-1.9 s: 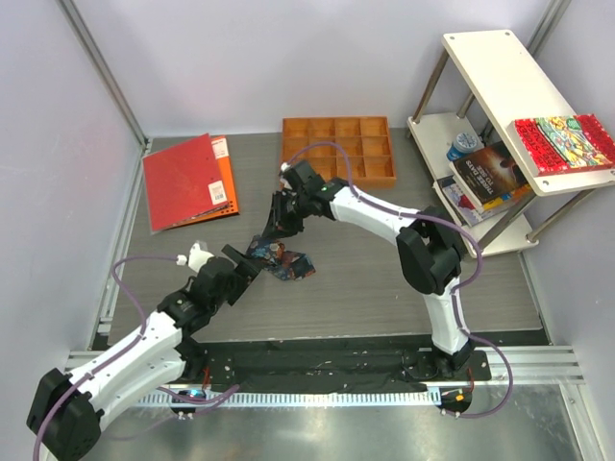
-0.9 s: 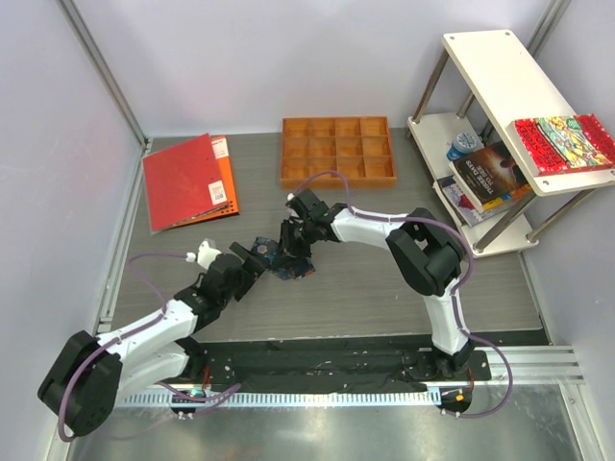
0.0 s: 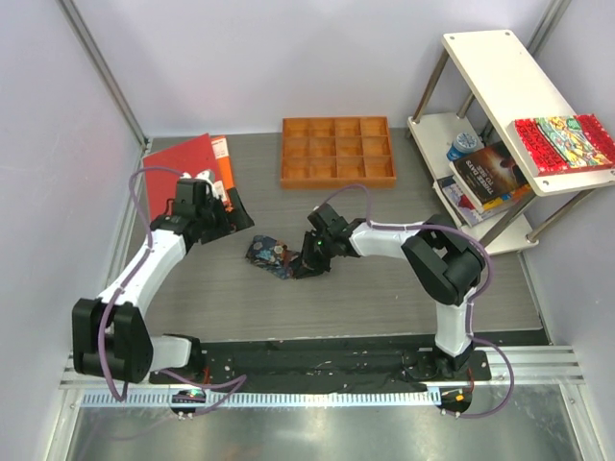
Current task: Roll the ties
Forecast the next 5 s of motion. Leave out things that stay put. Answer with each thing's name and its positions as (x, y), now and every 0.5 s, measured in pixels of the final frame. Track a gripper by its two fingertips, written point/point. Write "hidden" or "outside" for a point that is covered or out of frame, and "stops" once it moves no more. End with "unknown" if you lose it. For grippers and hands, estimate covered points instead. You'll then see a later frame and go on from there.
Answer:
dark floral tie: (277, 258) (290, 254) (301, 253) (305, 254) (307, 254) (306, 257) (306, 261) (299, 265) stops
robot's left gripper: (225, 233)/(252, 222) (237, 245)/(262, 236) (250, 256)/(274, 246) (268, 254)/(288, 245) (272, 257)/(291, 249) (279, 256)/(297, 249) (283, 254)/(305, 246) (257, 266)/(285, 257) (249, 277)/(275, 261) (258, 284)/(279, 266) (264, 283)/(282, 264)
robot's right gripper: (295, 275)/(298, 276) (313, 264)/(315, 265) (330, 262)/(333, 263) (330, 254)/(333, 255) (305, 233)/(305, 233) (306, 249)/(307, 249) (307, 251)/(307, 251) (314, 245)/(314, 246) (303, 253)/(304, 253) (297, 255)/(297, 255) (295, 264)/(295, 264)

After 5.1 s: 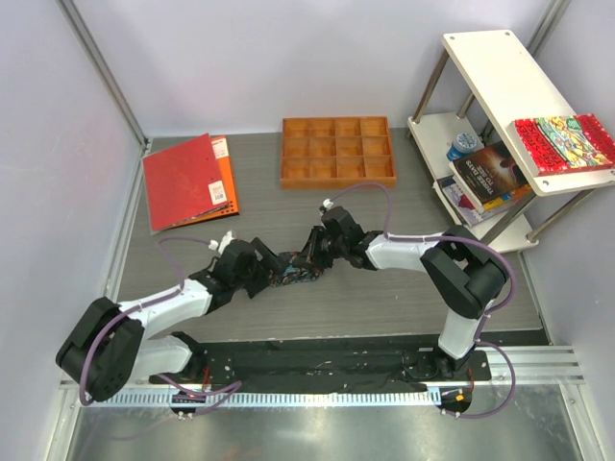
dark floral tie: (297, 268) (302, 267) (305, 266) (302, 265) (323, 221) (349, 146) (334, 119) (333, 125) (333, 134) (333, 141) hidden
robot's left gripper: (268, 281)/(286, 264) (281, 274)/(290, 265) (288, 267)/(293, 263) (279, 262)/(285, 260) (310, 210)/(317, 210) (339, 143)/(346, 144) (328, 118)/(334, 117) (319, 139)/(323, 138) (322, 145)/(328, 146) (319, 146)/(325, 148) (310, 143)/(328, 151)
robot's right gripper: (295, 264)/(295, 264) (296, 265)/(296, 265) (310, 257)/(313, 259) (346, 270)/(349, 271) (358, 284)/(360, 285) (352, 280)/(353, 280) (348, 280)/(349, 280) stops

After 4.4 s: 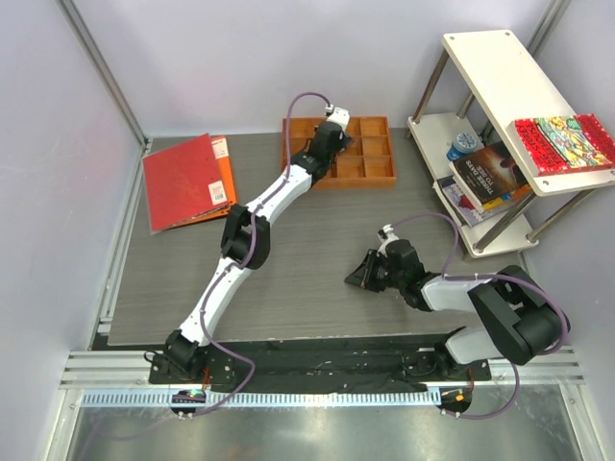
robot's left gripper: (321, 146)/(327, 148) (314, 145)/(325, 151) (306, 138)/(331, 151) (305, 121)/(324, 125) (312, 154)/(326, 157) (316, 142)/(328, 143) (314, 152)/(336, 153) (294, 131)/(327, 130) (252, 189)/(287, 187) (197, 246)/(233, 242) (171, 259)/(207, 250)

